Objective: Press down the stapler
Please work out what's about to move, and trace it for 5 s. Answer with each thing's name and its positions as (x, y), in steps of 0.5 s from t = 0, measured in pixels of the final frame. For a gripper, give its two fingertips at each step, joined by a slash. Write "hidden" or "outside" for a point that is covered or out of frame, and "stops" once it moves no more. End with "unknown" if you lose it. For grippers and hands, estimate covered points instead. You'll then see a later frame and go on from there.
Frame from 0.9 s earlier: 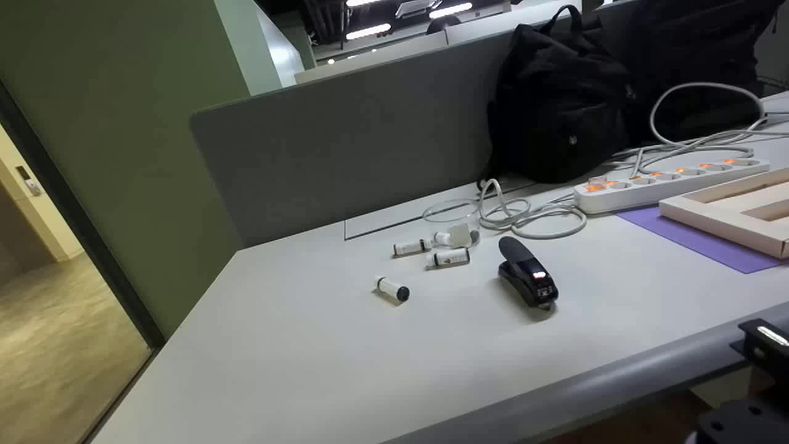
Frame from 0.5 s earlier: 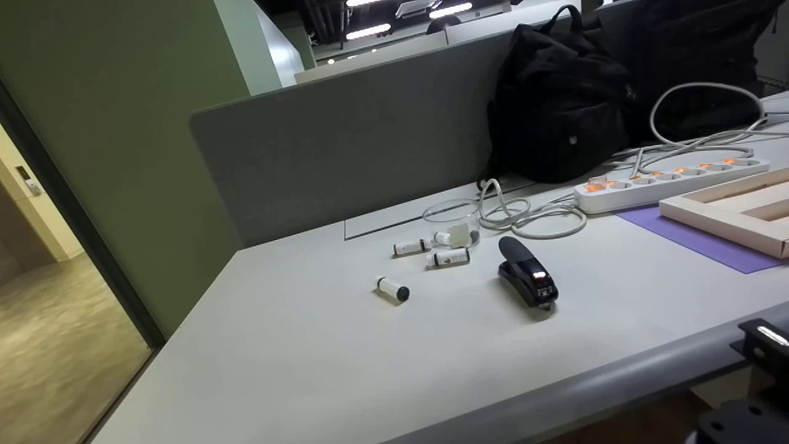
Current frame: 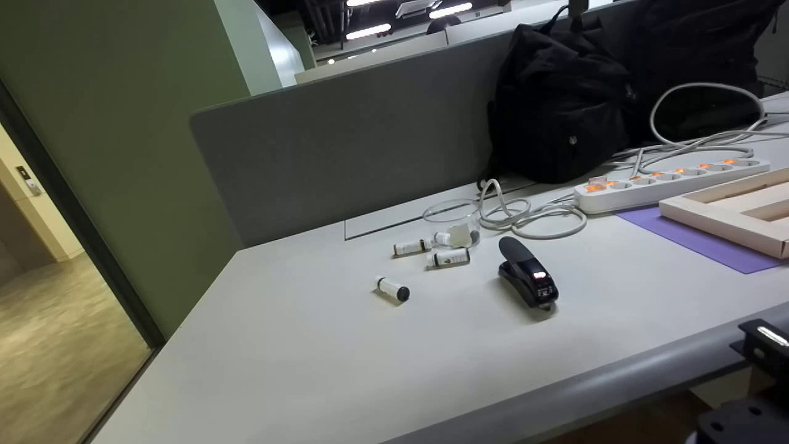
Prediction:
gripper: (576, 10)/outside (505, 64)/(468, 43) (454, 98)/(445, 88) (467, 110)/(467, 110) (501, 120)/(501, 120) (535, 115)/(534, 115) (522, 114)/(522, 114) (526, 118)/(525, 118) (532, 148)/(532, 148) (541, 180)/(541, 180) (555, 205)/(556, 205)

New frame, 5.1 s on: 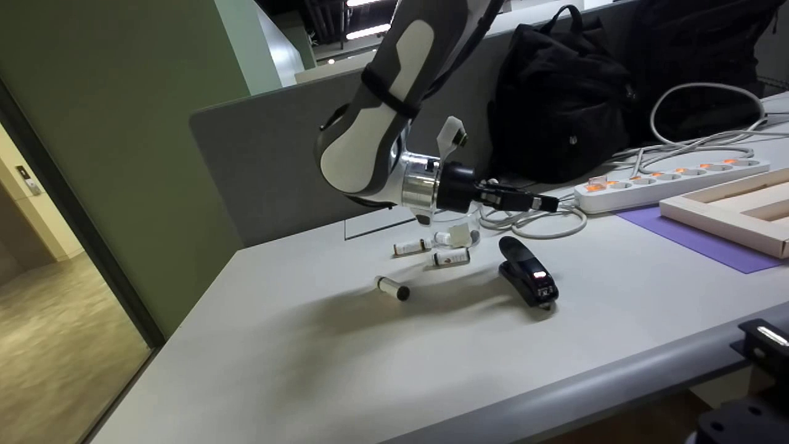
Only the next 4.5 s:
black stapler: (528, 274) (528, 274) (528, 275) (534, 275) (531, 278) (514, 285) (515, 285) (513, 284) (507, 282) (503, 280)
gripper: (556, 207)/(556, 207) (559, 226)/(559, 226) (562, 239)/(562, 239) (577, 234)/(577, 234) (572, 245)/(572, 245) (566, 260)/(566, 260) (565, 260)/(565, 260) (565, 260)/(566, 261) (533, 249)/(533, 249) (495, 191)/(495, 191)

